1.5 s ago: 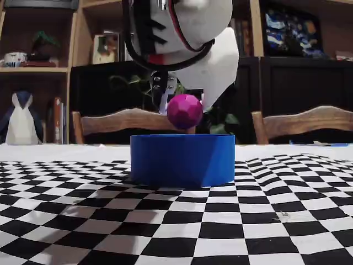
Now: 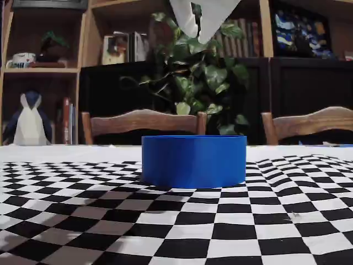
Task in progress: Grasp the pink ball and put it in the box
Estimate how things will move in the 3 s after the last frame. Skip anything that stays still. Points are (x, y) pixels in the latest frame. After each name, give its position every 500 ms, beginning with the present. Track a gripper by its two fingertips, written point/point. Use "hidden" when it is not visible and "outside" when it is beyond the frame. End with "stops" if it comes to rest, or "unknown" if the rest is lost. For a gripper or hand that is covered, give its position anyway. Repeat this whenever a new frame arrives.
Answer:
robot gripper: (194, 37)/(203, 43) (200, 41)/(203, 44) (204, 106)/(206, 108) (204, 163)/(206, 166) (204, 173)/(206, 177) stops

